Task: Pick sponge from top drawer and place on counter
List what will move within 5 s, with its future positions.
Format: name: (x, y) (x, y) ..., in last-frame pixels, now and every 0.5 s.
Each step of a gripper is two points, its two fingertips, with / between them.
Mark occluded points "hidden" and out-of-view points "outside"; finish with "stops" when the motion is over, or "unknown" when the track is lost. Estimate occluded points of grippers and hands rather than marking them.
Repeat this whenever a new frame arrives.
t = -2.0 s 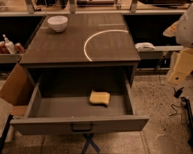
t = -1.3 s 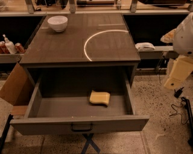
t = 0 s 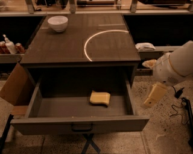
yellow sponge: (100, 98) (100, 98) (100, 98) (100, 98) (100, 98) (100, 98) (100, 98) (100, 98) (100, 98) (100, 97) (102, 94)
robot gripper: (143, 107)/(143, 64) (132, 108)/(133, 68) (122, 108)/(123, 71) (114, 108)/(115, 74) (111, 109)/(112, 76) (108, 109)/(108, 77) (104, 109)/(105, 79) (102, 110)/(101, 83) (100, 107)/(100, 88) (101, 104)/(100, 90) (103, 100)/(102, 87)

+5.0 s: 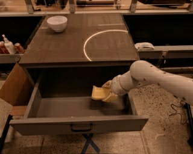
yellow sponge: (102, 94) (108, 89) (109, 87) (108, 83) (107, 72) (107, 59) (105, 48) (103, 41) (101, 37) (100, 37) (96, 45)
robot gripper: (103, 100)/(102, 87) (109, 97)/(108, 82) (110, 95)/(109, 79) (110, 91)/(108, 75) (109, 80)/(107, 64) (108, 67)/(106, 50) (106, 57)/(106, 40) (104, 50)/(105, 34) (101, 46)/(103, 32) (101, 45)/(105, 26) (102, 53)/(109, 20)

